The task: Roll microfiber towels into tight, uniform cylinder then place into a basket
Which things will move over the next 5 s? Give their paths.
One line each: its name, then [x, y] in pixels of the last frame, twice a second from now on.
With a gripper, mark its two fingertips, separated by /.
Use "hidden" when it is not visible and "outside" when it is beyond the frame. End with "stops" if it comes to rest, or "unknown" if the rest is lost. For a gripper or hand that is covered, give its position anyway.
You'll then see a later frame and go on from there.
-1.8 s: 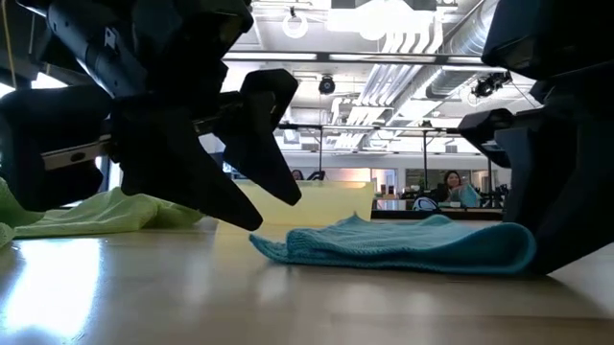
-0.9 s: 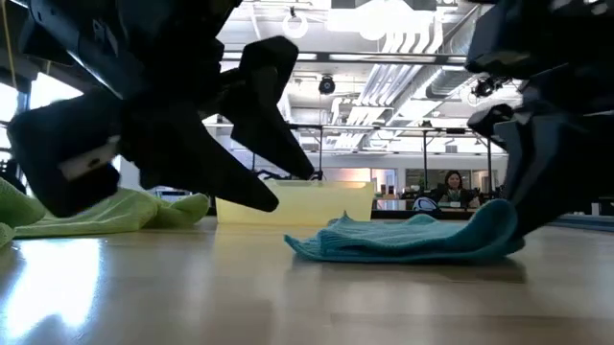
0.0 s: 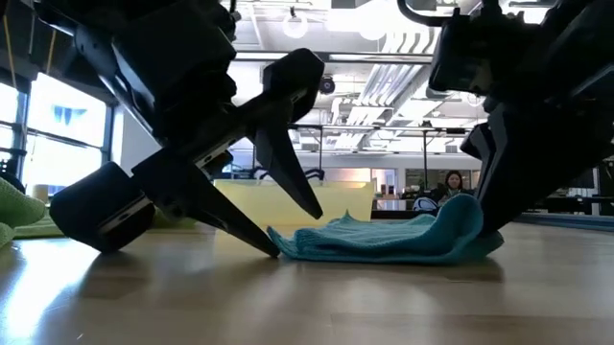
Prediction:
teal microfiber towel: [393, 238] [393, 238] [393, 233] [378, 224] [369, 228] [376, 231] [365, 231] [363, 231] [360, 233] stops
robot's left gripper: [323, 215]/[285, 250] [309, 236]/[304, 240] [327, 206]/[327, 206] [307, 208]/[307, 208] [291, 233]/[291, 233] [302, 220]/[302, 219] [283, 233]/[284, 232] [284, 232]/[284, 232] [284, 232]/[284, 232] [288, 230]/[292, 227] [292, 226]/[296, 222]
robot's right gripper: [471, 231]/[471, 231] [462, 221]/[462, 221] [481, 237]/[481, 237] [471, 239]/[471, 239] [469, 241]/[469, 241] [484, 248]/[484, 248] [502, 229]/[502, 234] [411, 173]/[409, 179] [422, 214]/[417, 213] [436, 225]/[425, 220] [440, 228]/[429, 224]

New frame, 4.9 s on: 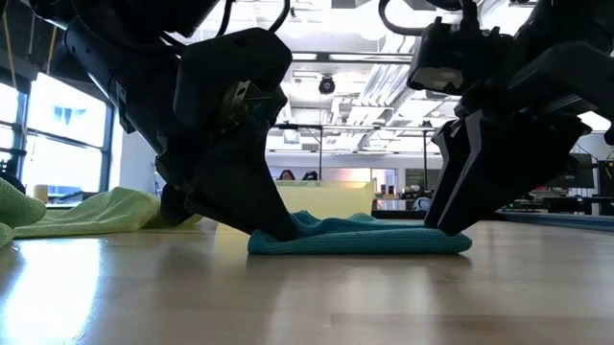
teal microfiber towel: [359, 236] [354, 234] [348, 233] [348, 235] [348, 235] [337, 234] [322, 232] [308, 230] [304, 228] stops
robot's left gripper: [290, 228]/[293, 225] [288, 192]/[295, 182] [301, 136]/[288, 131] [292, 217]/[284, 225] [277, 240]/[271, 246] [248, 255]/[248, 255] [257, 197]/[257, 194] [235, 229]/[235, 229] [227, 237]/[228, 237] stops
robot's right gripper: [441, 229]/[429, 224] [437, 259]/[427, 250] [435, 259]/[425, 250] [433, 258]/[423, 250] [427, 255]/[421, 248] [439, 259]/[438, 259] [431, 236]/[431, 237] [388, 222]/[388, 222] [391, 197]/[391, 208] [397, 170]/[381, 169] [370, 202]/[361, 192]

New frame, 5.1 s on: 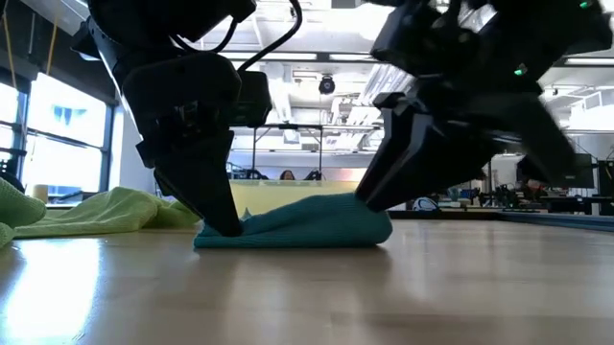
teal microfiber towel: [299, 225] [294, 231] [290, 228] [283, 225] [279, 229] [286, 234] [283, 234] [261, 233] [239, 232] [226, 231] [225, 231]
robot's left gripper: [229, 239]/[229, 239] [232, 238]/[232, 238] [231, 204]/[230, 201] [235, 162]/[222, 158] [233, 187]/[209, 194] [233, 226]/[211, 242] [228, 244]/[225, 247] [133, 198]/[132, 194] [145, 251]/[145, 250] [147, 259]/[146, 258] [151, 259]/[150, 258]
robot's right gripper: [367, 204]/[358, 195] [379, 246]/[367, 234] [381, 262]/[376, 255] [382, 265]/[382, 265] [374, 261]/[374, 261] [375, 260]/[375, 260] [376, 253]/[376, 253] [375, 238]/[375, 238] [355, 229]/[355, 232] [363, 130]/[340, 138] [339, 177]/[321, 166]

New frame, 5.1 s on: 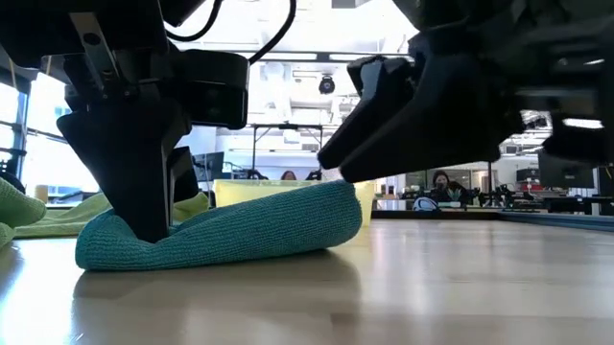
teal microfiber towel: [224, 231] [223, 233] [221, 234] [219, 236] [217, 231] [215, 226] [230, 232] [236, 226] [242, 229] [247, 233] [254, 233]
robot's left gripper: [151, 259]/[151, 258] [150, 258]/[150, 258] [166, 244]/[163, 239] [156, 193]/[142, 180] [148, 161]/[115, 153] [152, 199]/[112, 199] [155, 236]/[150, 236] [161, 238]/[157, 236] [183, 234]/[180, 233] [187, 233]/[185, 232] [199, 228]/[197, 226]
robot's right gripper: [338, 169]/[320, 159] [330, 237]/[316, 217] [339, 263]/[338, 261] [356, 289]/[355, 289] [335, 256]/[335, 257] [329, 255]/[329, 255] [333, 238]/[334, 247] [336, 145]/[329, 151] [341, 193]/[330, 186] [347, 231]/[330, 218] [361, 263]/[354, 255]

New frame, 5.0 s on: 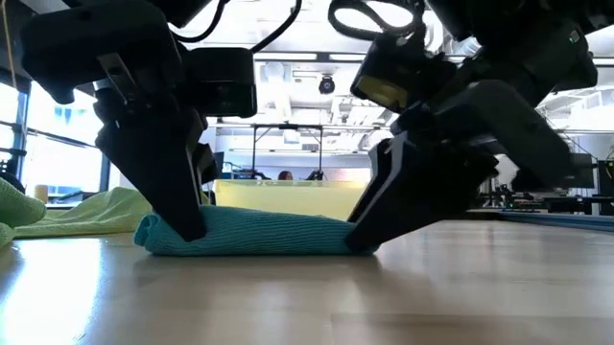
teal microfiber towel: [254, 233] [262, 226] [267, 226] [269, 230] [274, 234] [229, 236] [257, 232] [272, 231] [269, 233] [272, 229] [276, 224]
robot's left gripper: [199, 228]/[197, 226] [190, 185]/[179, 179] [178, 125]/[156, 117] [213, 191]/[180, 204] [187, 251]/[167, 253] [96, 247]/[94, 245] [193, 235]/[193, 235] [204, 235]/[204, 235] [209, 235]/[209, 234] [207, 204]/[207, 203] [168, 182]/[149, 172]
robot's right gripper: [361, 263]/[354, 255] [370, 275]/[370, 274] [384, 285]/[384, 286] [373, 278]/[373, 278] [362, 252]/[362, 257] [380, 160]/[359, 168] [392, 116]/[362, 111] [362, 207]/[344, 190] [356, 233]/[342, 219] [366, 248]/[362, 244] [373, 249]/[373, 250]

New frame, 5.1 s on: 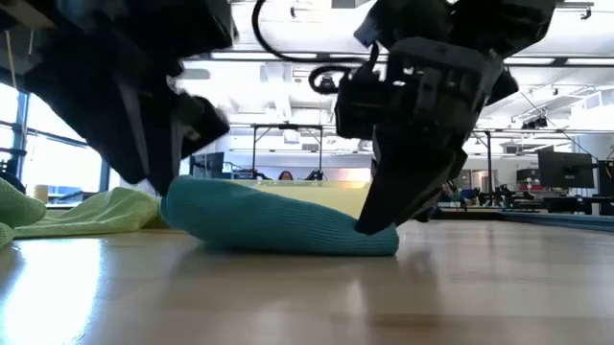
teal microfiber towel: [276, 223] [288, 221] [287, 222] [287, 226] [287, 231] [291, 225] [300, 227] [297, 230] [291, 232] [285, 230] [278, 229]
robot's left gripper: [171, 173]/[146, 162] [213, 183]/[193, 193] [209, 112]/[188, 121] [234, 203]/[218, 215] [206, 246]/[197, 252] [200, 256]/[197, 256] [213, 252]/[212, 251] [216, 251]/[215, 250] [208, 249]/[206, 246] [201, 236]/[196, 232] [163, 172]/[155, 167]
robot's right gripper: [373, 247]/[373, 248] [370, 242]/[370, 243] [369, 243]/[369, 244] [369, 243]/[369, 244] [363, 234]/[363, 239] [382, 166]/[363, 176] [389, 193]/[361, 181] [404, 224]/[367, 202] [385, 264]/[361, 241] [372, 261]/[367, 253] [378, 271]/[378, 271]

